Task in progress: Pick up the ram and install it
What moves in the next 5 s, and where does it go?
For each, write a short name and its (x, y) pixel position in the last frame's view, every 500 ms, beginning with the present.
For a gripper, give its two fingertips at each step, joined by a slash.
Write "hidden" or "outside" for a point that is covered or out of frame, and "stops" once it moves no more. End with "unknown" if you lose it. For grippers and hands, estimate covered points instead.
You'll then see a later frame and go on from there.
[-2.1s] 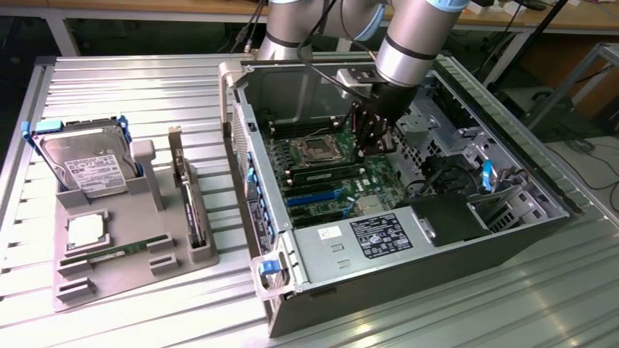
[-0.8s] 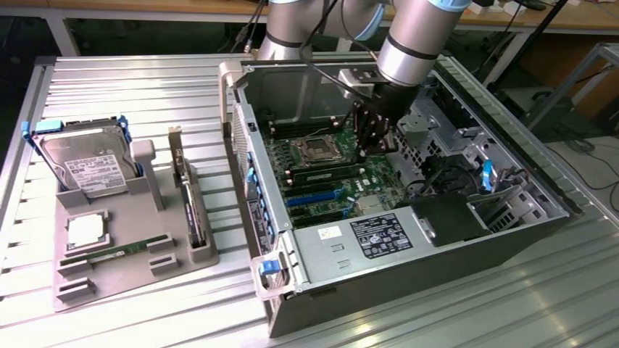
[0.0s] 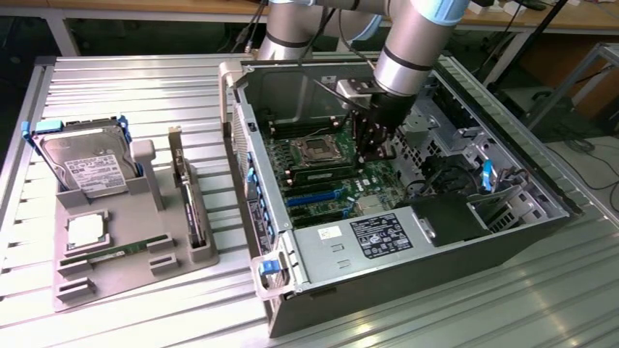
gripper: (356, 167)/(356, 167) (350, 163)/(351, 163) (338, 165)/(339, 165) (321, 167)/(321, 168) (302, 170)/(302, 170) (301, 173)/(301, 173) (305, 174)/(305, 174) (326, 167)/(326, 167) (347, 164)/(347, 164) (366, 157)/(366, 158) (372, 145)/(372, 145)

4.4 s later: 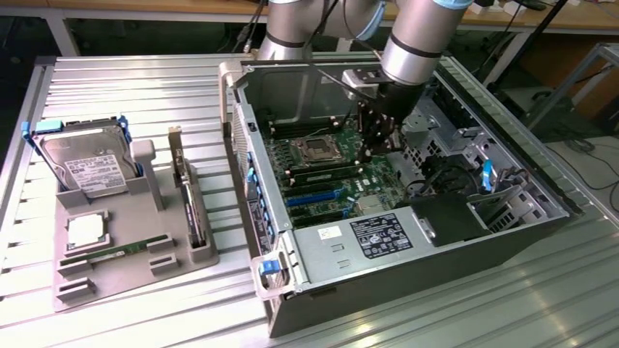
gripper: (364, 160)/(364, 160) (370, 148)/(371, 148) (375, 139)/(375, 140) stops

